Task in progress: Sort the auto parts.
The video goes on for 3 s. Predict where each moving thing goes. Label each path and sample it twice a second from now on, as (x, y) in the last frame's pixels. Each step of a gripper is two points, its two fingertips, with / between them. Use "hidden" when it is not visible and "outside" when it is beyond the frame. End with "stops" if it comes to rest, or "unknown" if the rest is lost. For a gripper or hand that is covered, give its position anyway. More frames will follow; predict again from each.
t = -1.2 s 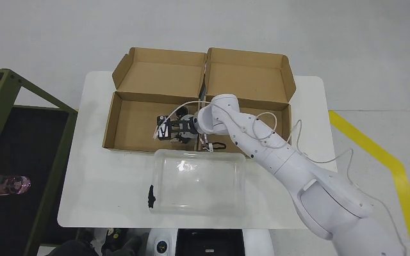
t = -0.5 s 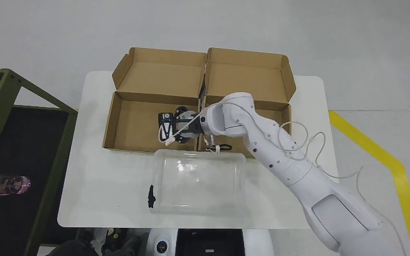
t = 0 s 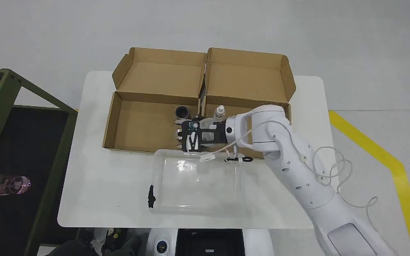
robot's right gripper: (178, 148)/(178, 123) (203, 149)/(208, 116) (225, 150)/(238, 115) (254, 143)/(279, 112) (278, 141)/(315, 113) (285, 140)/(324, 115) (285, 140)/(324, 115)

